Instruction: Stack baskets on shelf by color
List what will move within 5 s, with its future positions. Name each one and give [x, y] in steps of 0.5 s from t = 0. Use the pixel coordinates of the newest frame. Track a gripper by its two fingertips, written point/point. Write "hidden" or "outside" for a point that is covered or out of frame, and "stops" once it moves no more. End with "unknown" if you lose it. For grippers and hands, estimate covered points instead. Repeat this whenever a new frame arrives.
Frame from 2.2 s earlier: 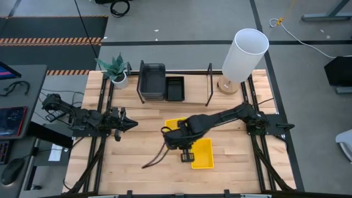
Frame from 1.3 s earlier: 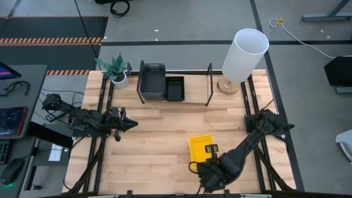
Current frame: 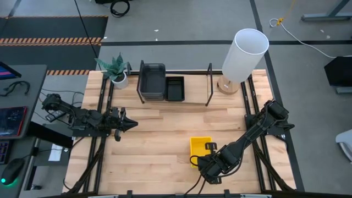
yellow plastic basket: [201, 152] [200, 151] [200, 153] [200, 154] [200, 154] [200, 153] [197, 153] [194, 147] [193, 120] [193, 91] [194, 89]
yellow plastic basket: [201, 152] [200, 152] [200, 153] [200, 154] [200, 154] [200, 153] [197, 153] [194, 147] [193, 121] [193, 92] [194, 90]
robot's right gripper: [207, 166]/[207, 164] [204, 166]/[203, 164] [206, 169]/[206, 167] [203, 174]/[202, 168] [200, 175]/[199, 166] [204, 170]/[203, 164] [206, 167]/[205, 167] [202, 164]/[202, 163] [197, 133]/[197, 132] [197, 103]/[197, 102] [197, 101]/[197, 99]

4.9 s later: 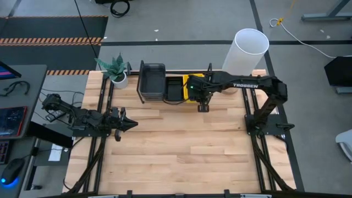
robot's right gripper: [197, 100]/[197, 99] [197, 103]/[197, 99] [194, 101]/[195, 98] [197, 106]/[198, 103] [208, 108]/[208, 106] [211, 110]/[211, 110] [213, 106]/[213, 106] stops

